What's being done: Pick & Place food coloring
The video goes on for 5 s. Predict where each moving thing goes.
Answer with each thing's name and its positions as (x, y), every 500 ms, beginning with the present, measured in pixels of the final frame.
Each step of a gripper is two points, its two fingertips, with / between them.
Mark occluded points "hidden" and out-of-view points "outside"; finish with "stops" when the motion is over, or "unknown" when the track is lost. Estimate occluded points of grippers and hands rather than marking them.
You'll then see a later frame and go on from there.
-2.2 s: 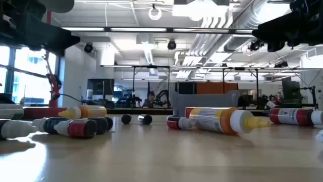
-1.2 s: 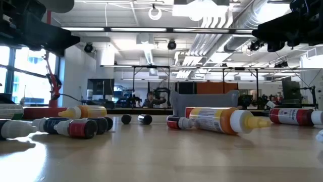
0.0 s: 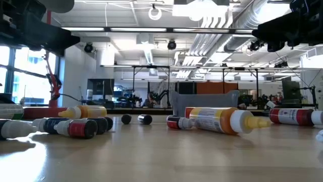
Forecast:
robot's left gripper: (79, 41)/(70, 35) (79, 41)/(70, 35) (79, 41)/(70, 35) (79, 41)/(70, 35) (79, 41)/(70, 35) (79, 41)/(70, 35) (79, 41)/(70, 35) (79, 38)/(70, 33) (67, 23)/(51, 13) (87, 27)/(84, 17) (90, 52)/(94, 47)
robot's right gripper: (258, 28)/(252, 32) (258, 28)/(252, 32) (258, 28)/(252, 32) (258, 28)/(252, 32) (258, 28)/(252, 32) (258, 28)/(252, 32) (258, 28)/(252, 32) (258, 24)/(253, 26) (258, 23)/(253, 26) (258, 7)/(254, 11) (259, 2)/(255, 7)

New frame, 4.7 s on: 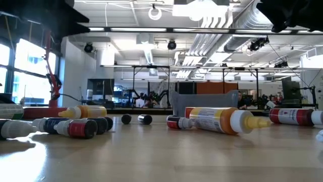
yellow food coloring bottle: (85, 112) (85, 112) (85, 112) (87, 112) (88, 112) (89, 100) (91, 81) (103, 79) (117, 77) (150, 68) (161, 66)
robot's left gripper: (92, 33)/(92, 24) (76, 64)/(82, 61) (63, 96)/(70, 98) (73, 100)/(83, 103) (68, 115)/(77, 117) (72, 118)/(78, 120) (63, 87)/(64, 88) (75, 58)/(73, 54) (101, 75)/(100, 71) (143, 64)/(148, 57) (147, 63)/(152, 56)
robot's right gripper: outside/(257, 4) (257, 3)/(253, 9) outside/(256, 1) outside/(254, 4) outside/(253, 5) outside/(253, 5) outside/(253, 5) (246, 3)/(242, 8) (184, 36)/(183, 37) (162, 67)/(162, 62) (165, 71)/(165, 65)

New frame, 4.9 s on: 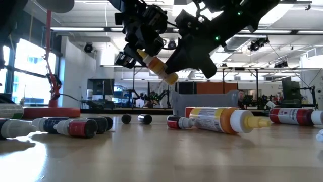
yellow food coloring bottle: (158, 67) (170, 62) (171, 63) (171, 64) (172, 66) (176, 69) (180, 71) (194, 68) (200, 74) (197, 82) (188, 87)
robot's left gripper: (146, 63)/(151, 56) (158, 57)/(163, 49) (156, 60)/(162, 53) (157, 60)/(162, 53) (160, 65)/(164, 59) (163, 68)/(167, 62) (164, 70)/(172, 57) (156, 46)/(161, 37) (158, 12)/(160, 4) (159, 14)/(161, 7) (157, 16)/(159, 10)
robot's right gripper: (165, 71)/(164, 65) (165, 70)/(165, 63) (164, 68)/(164, 61) (165, 68)/(164, 63) (167, 71)/(167, 66) (171, 73)/(171, 69) (176, 75)/(176, 70) (193, 77)/(194, 73) (193, 68)/(196, 69) (188, 84)/(191, 84) (181, 90)/(185, 90)

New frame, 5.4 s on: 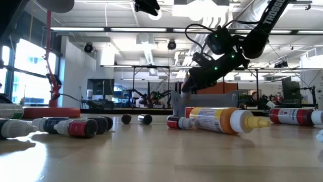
yellow food coloring bottle: (186, 89) (188, 94) (190, 98) stops
orange-red food coloring bottle: (207, 113) (207, 113) (207, 113) (207, 113) (207, 113) (207, 109) (204, 92) (202, 75) (202, 65) (208, 85) (209, 97)
robot's left gripper: (157, 16)/(159, 10) (157, 16)/(159, 10) (157, 16)/(159, 10) (152, 20)/(154, 14) (147, 15)/(150, 11) stops
robot's right gripper: (181, 90)/(185, 90) (184, 95)/(188, 95) (183, 91)/(187, 91) (182, 52)/(186, 53) (214, 71)/(211, 74) (229, 117)/(225, 115) (226, 123)/(223, 121) (224, 84)/(220, 82) (216, 65)/(210, 61) (217, 81)/(210, 80) (215, 90)/(208, 89)

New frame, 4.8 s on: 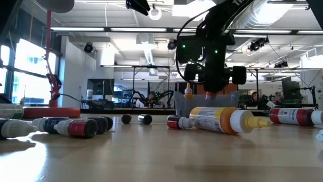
dark red food coloring bottle: (299, 117) (299, 117) (299, 117) (299, 117) (299, 117) (299, 117) (300, 117) (298, 117) (293, 117) (279, 112) (245, 89)
robot's right gripper: (216, 89)/(209, 88) (214, 89)/(206, 87) (210, 75)/(203, 72) (212, 67)/(209, 61) (322, 90)/outside (313, 115)/(316, 111) (313, 105)/(313, 101) outside/(321, 100) outside/(322, 125) (307, 125)/(304, 123) (252, 83)/(252, 83)

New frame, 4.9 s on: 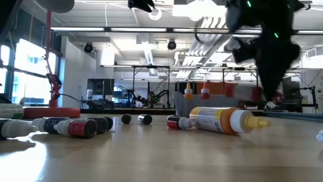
dark red food coloring bottle: (250, 93) (225, 74) (215, 78) (220, 90) (224, 96) (224, 101) hidden hidden hidden hidden hidden
gray plastic bin: (207, 104) (207, 104) (207, 104) (207, 104) (210, 104) (216, 105) stops
robot's right gripper: (266, 99)/(265, 99) (224, 62)/(223, 60) (231, 79)/(227, 77) (233, 76)/(226, 75) (232, 76)/(225, 77) (229, 85)/(222, 84) (224, 81)/(214, 80) (219, 69)/(210, 66) (222, 73)/(215, 71) (221, 100)/(212, 97) (216, 99)/(209, 97)

